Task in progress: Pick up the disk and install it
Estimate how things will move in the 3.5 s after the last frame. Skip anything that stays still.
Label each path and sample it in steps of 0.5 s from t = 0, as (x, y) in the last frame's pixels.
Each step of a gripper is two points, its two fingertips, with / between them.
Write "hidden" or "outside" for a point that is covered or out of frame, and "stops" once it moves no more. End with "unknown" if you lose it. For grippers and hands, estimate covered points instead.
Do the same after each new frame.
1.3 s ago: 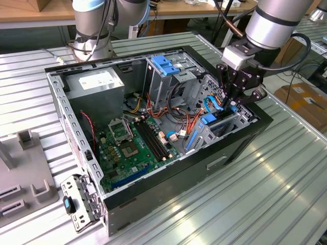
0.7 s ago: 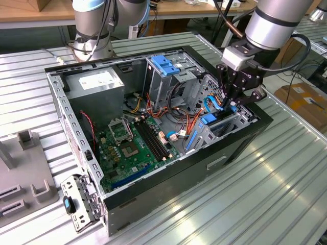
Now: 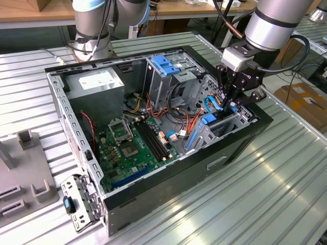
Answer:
gripper: (225, 106)/(227, 108) (225, 107)/(227, 108) (225, 107)/(227, 109) (223, 104)/(229, 109) (227, 99)/(233, 104) (228, 96)/(235, 101) (226, 97)/(232, 102) (225, 97)/(231, 103)

